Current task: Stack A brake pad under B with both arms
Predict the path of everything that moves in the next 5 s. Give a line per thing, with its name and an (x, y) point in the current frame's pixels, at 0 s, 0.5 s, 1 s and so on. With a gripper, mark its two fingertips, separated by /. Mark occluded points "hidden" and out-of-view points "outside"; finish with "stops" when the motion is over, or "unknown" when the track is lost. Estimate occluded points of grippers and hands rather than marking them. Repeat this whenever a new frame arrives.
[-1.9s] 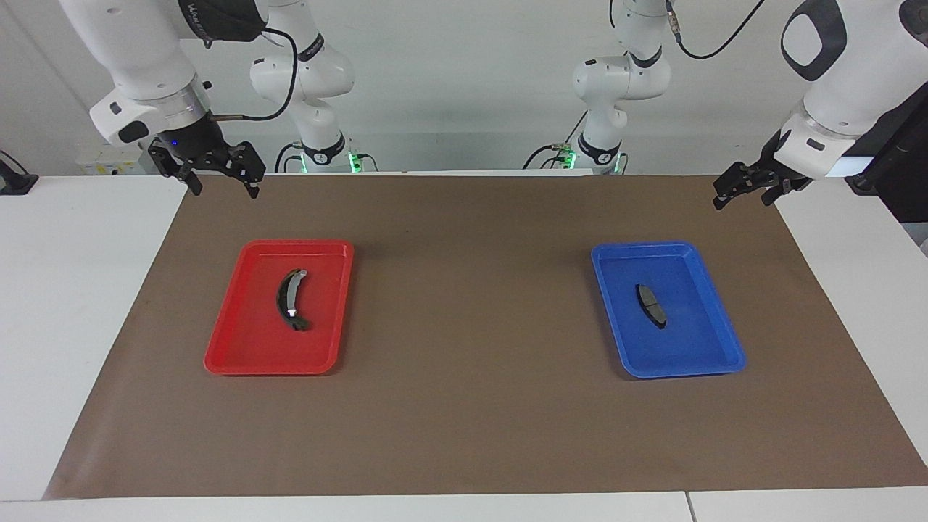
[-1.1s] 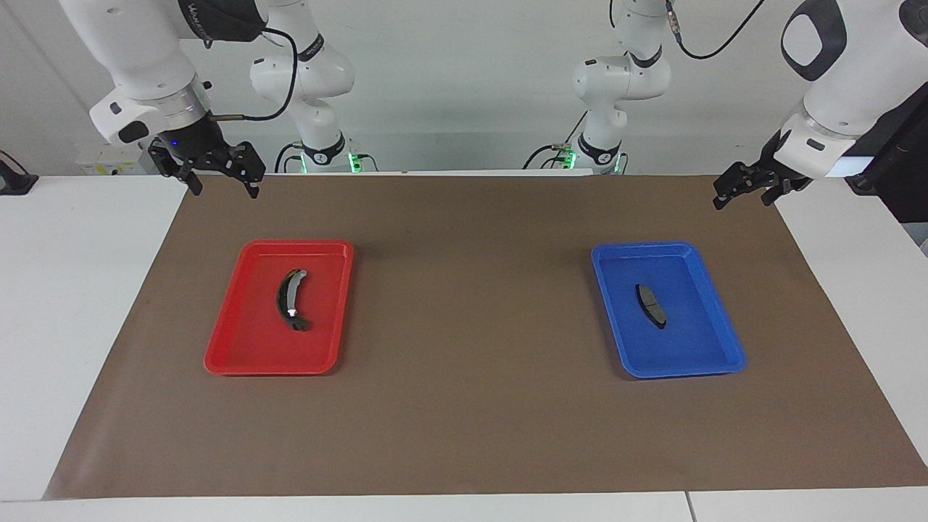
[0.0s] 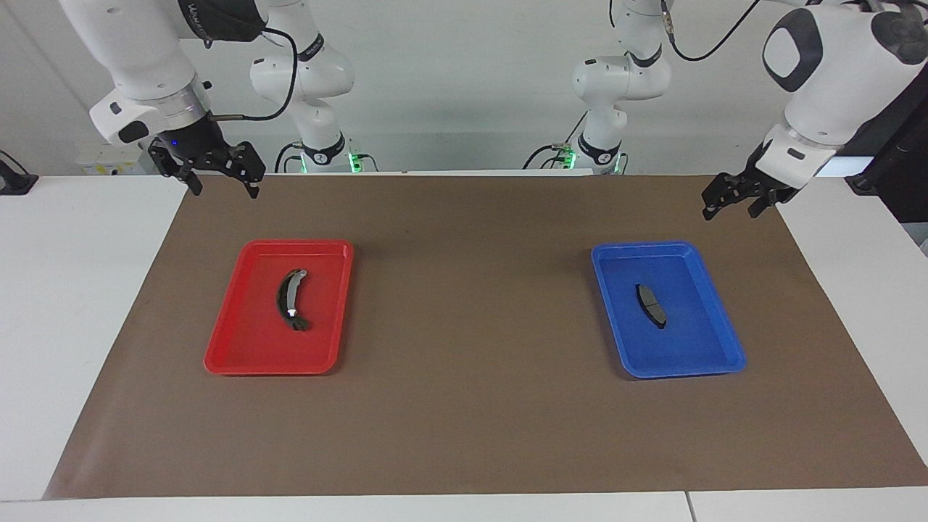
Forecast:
flat dark brake pad: (651, 306) (651, 306) (652, 307) (654, 308) (635, 297) (543, 289) (478, 293) stops
curved black and silver brake shoe: (293, 299) (293, 299) (293, 299) (293, 299) (293, 299) (293, 299) (293, 299) (296, 297) (307, 292) (394, 279) (461, 281)
robot's left gripper: (712, 214)/(755, 211) (656, 261)/(694, 259) (635, 295)/(668, 291) (642, 300)/(657, 298) (637, 286)/(652, 285) (530, 276)/(546, 277) (471, 282)/(487, 285) (493, 273)/(531, 275) (614, 264)/(656, 260) (712, 212)/(756, 209) (719, 202)/(765, 199)
robot's right gripper: (199, 191)/(252, 194) (199, 191)/(252, 194) (199, 191)/(252, 194) (223, 229)/(273, 230) (255, 278)/(299, 275) (262, 290)/(302, 287) (267, 297)/(305, 294) (279, 299)/(297, 297) (290, 290)/(309, 290) (381, 273)/(399, 275) (450, 276)/(468, 278)

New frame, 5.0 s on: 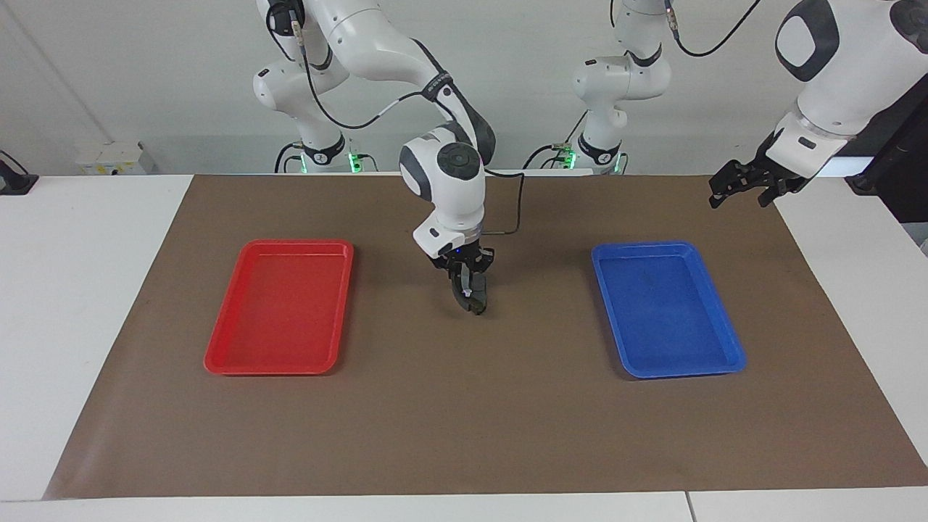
robot's right gripper: (451, 277)/(469, 278) (454, 284)/(471, 286) (461, 283)/(478, 285) (460, 284)/(477, 286) (461, 285)/(477, 286) (452, 282)/(486, 285) (420, 286)/(460, 291) (312, 261)/(357, 266) (231, 248)/(276, 251) (204, 210)/(252, 215) (188, 179)/(242, 183)

